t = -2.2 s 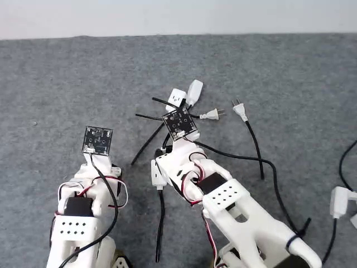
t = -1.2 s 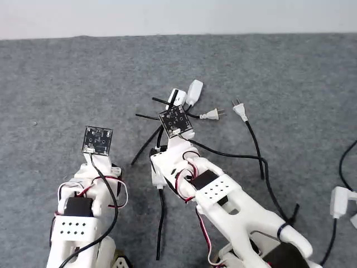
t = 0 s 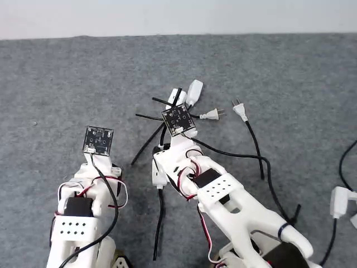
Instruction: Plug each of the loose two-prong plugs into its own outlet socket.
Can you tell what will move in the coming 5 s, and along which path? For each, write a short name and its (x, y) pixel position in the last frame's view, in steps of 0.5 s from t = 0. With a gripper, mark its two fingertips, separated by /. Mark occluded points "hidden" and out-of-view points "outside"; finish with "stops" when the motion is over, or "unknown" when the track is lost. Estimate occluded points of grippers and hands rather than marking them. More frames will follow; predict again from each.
white outlet socket with black cord: (160, 173) (162, 177) (163, 181) (165, 184) (171, 190) (188, 204) (192, 207) (192, 207) (192, 207) hidden hidden
white two-prong plug with black cord: (161, 158) (161, 162) (162, 166) (163, 169) (169, 176) (184, 191) (187, 194) (186, 192) (186, 192) hidden hidden
right gripper: (157, 160)/(166, 157) (158, 164)/(166, 160) (159, 168)/(166, 164) (160, 172)/(167, 167) (165, 178)/(173, 173) (180, 194)/(187, 188) (184, 200)/(192, 193) (184, 202)/(192, 196) (184, 205)/(191, 198) outside outside

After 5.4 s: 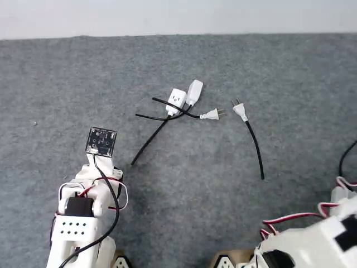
white outlet socket with black cord: (194, 93) (194, 93) (194, 93) (194, 93) (194, 93) (194, 93) (194, 93) (193, 91) (189, 88) (185, 85) (184, 83)
white three-hole socket with black cord: (176, 102) (176, 102) (176, 102) (176, 102) (176, 102) (176, 102) (176, 102) (175, 101) (172, 99) (169, 98) (167, 97)
left gripper: (110, 189)/(118, 189) (109, 188)/(121, 185) (105, 189)/(121, 182) (101, 181)/(118, 175) (103, 167)/(120, 162) (122, 152)/(139, 154) (137, 136)/(152, 145) (135, 127)/(147, 139) (139, 128)/(150, 140) (143, 130)/(154, 142) (141, 127)/(151, 140)
right gripper: outside outside (310, 143)/(316, 147) (242, 109)/(251, 110) (223, 108)/(232, 108) (240, 122)/(249, 124) (257, 132)/(266, 134) (261, 134)/(270, 136) stops

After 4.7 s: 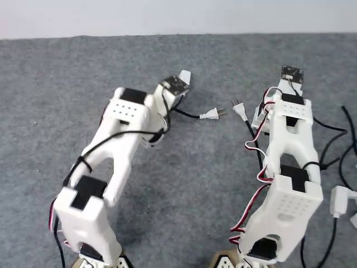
white outlet socket with black cord: (184, 83) (184, 83) (183, 83) (181, 84) (179, 88) (176, 95) (172, 113) (170, 123) (170, 123) (170, 123) (169, 127)
white three-hole socket with black cord: (167, 97) (167, 97) (167, 97) (167, 96) hidden hidden (154, 109) stops
left gripper: (145, 130)/(155, 143) (140, 124)/(150, 136) (141, 117)/(150, 129) (144, 118)/(151, 127) (145, 124)/(150, 131) (147, 134)/(151, 139) (148, 167)/(152, 170) (142, 188)/(152, 194) (139, 181)/(154, 189) (153, 145)/(171, 149) (157, 139)/(175, 141)

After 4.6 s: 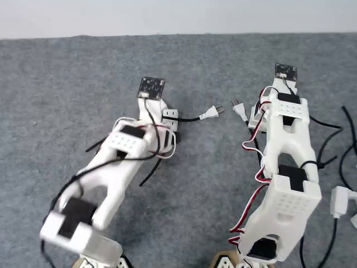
white outlet socket with black cord: (170, 123) (169, 127) (168, 132) (167, 137) (164, 155) (162, 166) stops
left gripper: (156, 137)/(176, 140) (157, 140)/(175, 142) (158, 142)/(174, 144) (160, 145)/(173, 146) (157, 161)/(170, 162) (152, 172)/(169, 174) (135, 166)/(155, 167) (120, 158)/(139, 157) (118, 156)/(136, 154) (116, 154)/(133, 151) (114, 152)/(131, 149)
right gripper: (258, 132)/(268, 133) (258, 132)/(267, 133) (257, 132)/(267, 133) (257, 132)/(266, 133) (257, 132)/(266, 133) (257, 132)/(266, 133) (255, 135)/(266, 136) (253, 142)/(264, 143) (253, 154)/(261, 154) (252, 165)/(258, 165) (257, 171)/(261, 171)

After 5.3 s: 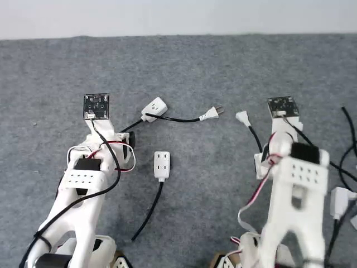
white two-prong plug with black cord: (243, 118) (249, 139) (266, 217) hidden (273, 210) stops
right gripper: (264, 169)/(269, 169) (280, 166)/(284, 166) (288, 137)/(295, 138) (277, 112)/(290, 112) (274, 142)/(285, 143) (272, 179)/(283, 177) (270, 216)/(281, 210) (269, 214)/(280, 210) (267, 212)/(279, 210) (267, 211)/(278, 209) (269, 210)/(277, 209)

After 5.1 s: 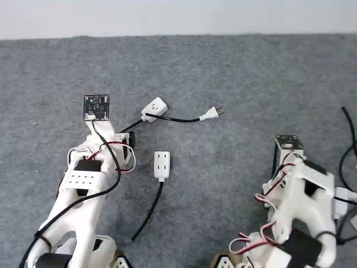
white two-prong plug with black cord: (272, 212) (278, 204) hidden hidden hidden hidden hidden hidden hidden hidden hidden
left gripper: (114, 153)/(132, 149) (116, 153)/(132, 150) (120, 155)/(132, 154) (126, 158)/(133, 161) (130, 167)/(135, 171) (133, 175)/(137, 179) (118, 170)/(123, 172) (98, 162)/(104, 162) stops
right gripper: (269, 209)/(277, 209) (275, 201)/(283, 201) (250, 189)/(257, 186) (204, 173)/(211, 168) (185, 167)/(191, 161) (180, 165)/(186, 160) (175, 162)/(182, 158) (170, 159)/(178, 156) (167, 160)/(175, 157) (165, 161)/(173, 158) (164, 162)/(172, 158)

